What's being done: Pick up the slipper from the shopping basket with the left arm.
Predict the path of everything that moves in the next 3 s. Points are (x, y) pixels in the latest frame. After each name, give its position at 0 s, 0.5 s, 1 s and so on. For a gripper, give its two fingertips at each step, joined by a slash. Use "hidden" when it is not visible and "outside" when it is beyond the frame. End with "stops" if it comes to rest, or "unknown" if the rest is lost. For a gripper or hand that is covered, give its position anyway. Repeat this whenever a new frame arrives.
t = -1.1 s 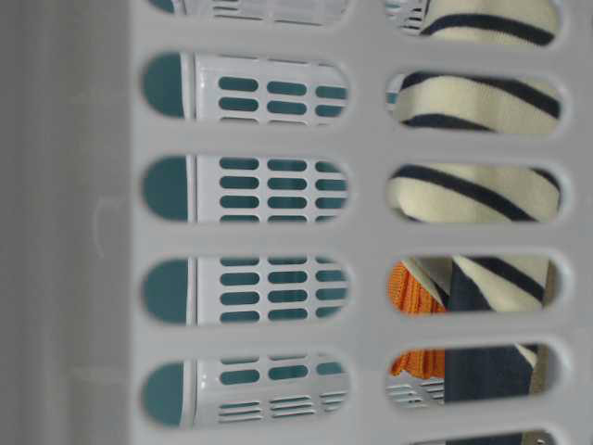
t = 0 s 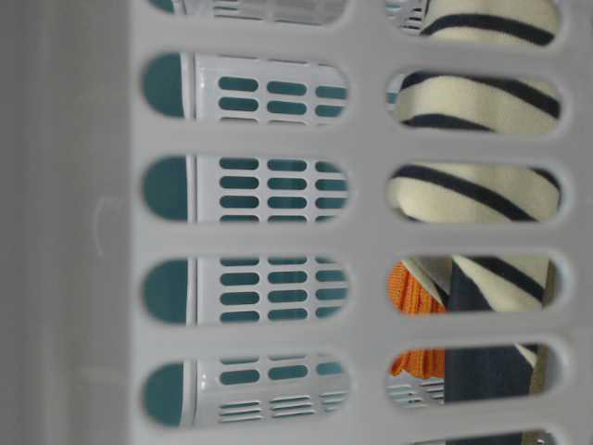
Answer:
cream and navy striped slipper: (482, 221) (482, 221) (486, 222) (476, 219) (343, 213) (79, 232) hidden
left gripper: outside (269, 184)/(277, 203) (441, 173)/(441, 190) (499, 166)/(504, 183) (389, 144)/(394, 158) outside outside

